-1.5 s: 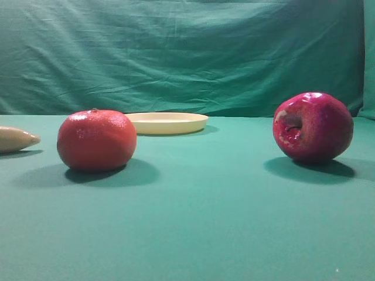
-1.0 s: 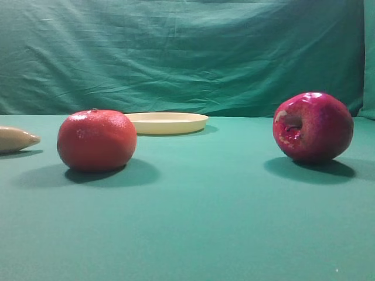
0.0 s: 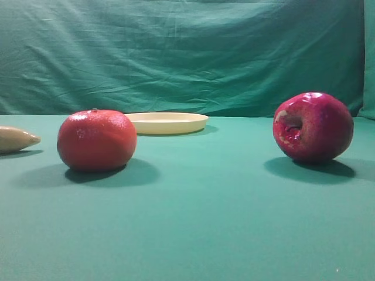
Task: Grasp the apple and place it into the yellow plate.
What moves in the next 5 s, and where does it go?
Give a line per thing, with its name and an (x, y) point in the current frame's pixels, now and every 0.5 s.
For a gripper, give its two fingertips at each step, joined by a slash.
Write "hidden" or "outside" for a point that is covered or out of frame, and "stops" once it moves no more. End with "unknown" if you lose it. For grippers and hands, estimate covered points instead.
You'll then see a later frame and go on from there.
red apple: (313, 128) (313, 128) (313, 128) (313, 128) (313, 128) (313, 128) (313, 128) (291, 90) (225, 34) (179, 73) (174, 105)
black robot gripper: outside outside outside outside (348, 26)/(374, 18) (320, 63)/(362, 55) (283, 113)/(345, 105) (264, 108)/(323, 90) (204, 49)/(248, 41) (159, 76)/(196, 71) (156, 47)/(194, 45)

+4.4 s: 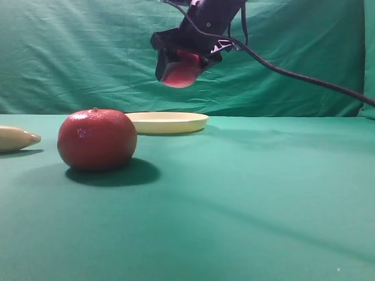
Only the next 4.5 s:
red apple: (180, 68) (174, 103) (177, 104) (173, 104) (171, 104) (170, 105) (166, 104) (167, 104) stops
black robot gripper: (159, 80)/(196, 75) (156, 48)/(194, 46) outside outside outside outside outside outside outside outside

